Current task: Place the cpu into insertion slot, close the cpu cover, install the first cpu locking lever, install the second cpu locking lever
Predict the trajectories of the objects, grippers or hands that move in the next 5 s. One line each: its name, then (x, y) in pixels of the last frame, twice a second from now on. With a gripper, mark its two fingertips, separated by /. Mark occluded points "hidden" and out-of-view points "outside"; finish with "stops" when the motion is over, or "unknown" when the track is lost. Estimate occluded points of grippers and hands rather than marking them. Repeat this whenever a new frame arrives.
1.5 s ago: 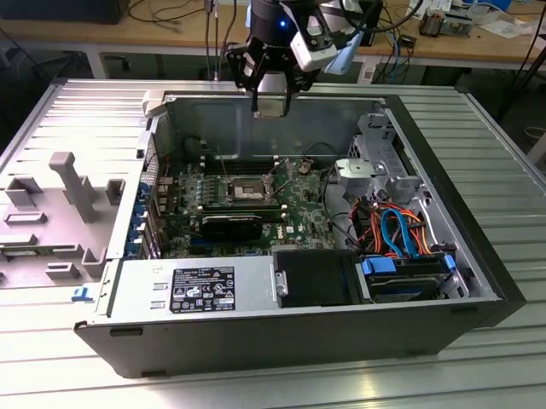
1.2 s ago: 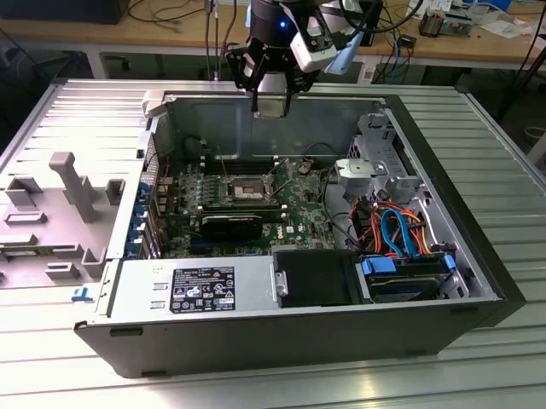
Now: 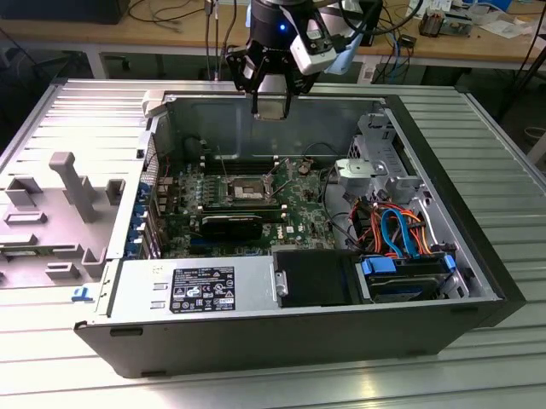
silver square cpu: (270, 111) (270, 113) (270, 115) (270, 118) (270, 120) (270, 122) stops
gripper: (283, 111)/(256, 110) (283, 113)/(256, 112) (284, 115)/(256, 114) (284, 119)/(257, 118) (284, 122)/(256, 121) (284, 123)/(257, 122) stops

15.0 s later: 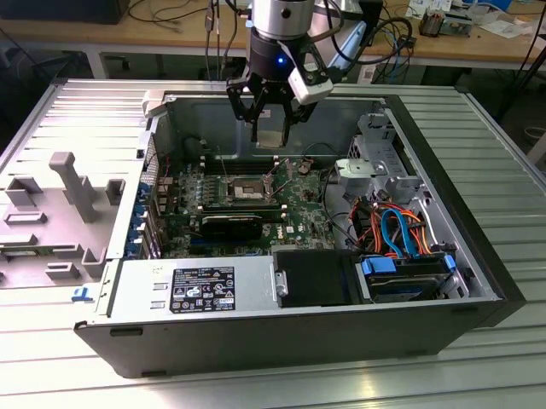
silver square cpu: (270, 139) (270, 141) (270, 142) (270, 144) (270, 146) (270, 148) stops
gripper: (282, 140)/(256, 139) (282, 140)/(256, 139) (282, 142)/(256, 141) (283, 144)/(256, 143) (283, 146)/(256, 145) (283, 148)/(256, 147) (282, 149)/(256, 149) stops

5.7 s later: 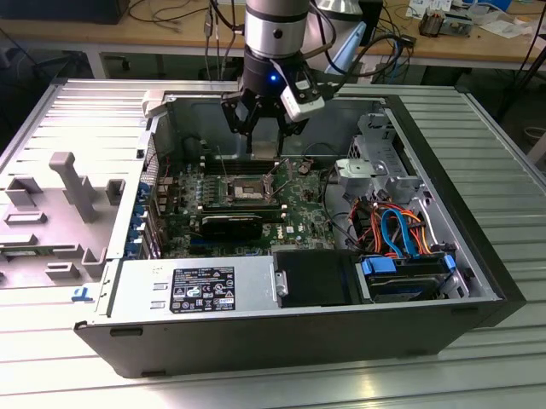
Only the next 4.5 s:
silver square cpu: (264, 150) (264, 151) (264, 151) (263, 152) (262, 152) (261, 154) (258, 156) (254, 159) (251, 162) (251, 163)
gripper: (277, 151)/(251, 150) (277, 151)/(251, 151) (277, 152)/(251, 151) (276, 152)/(250, 152) (275, 153)/(249, 152) (274, 154)/(248, 153) (271, 157)/(245, 156) (265, 160)/(240, 160) stops

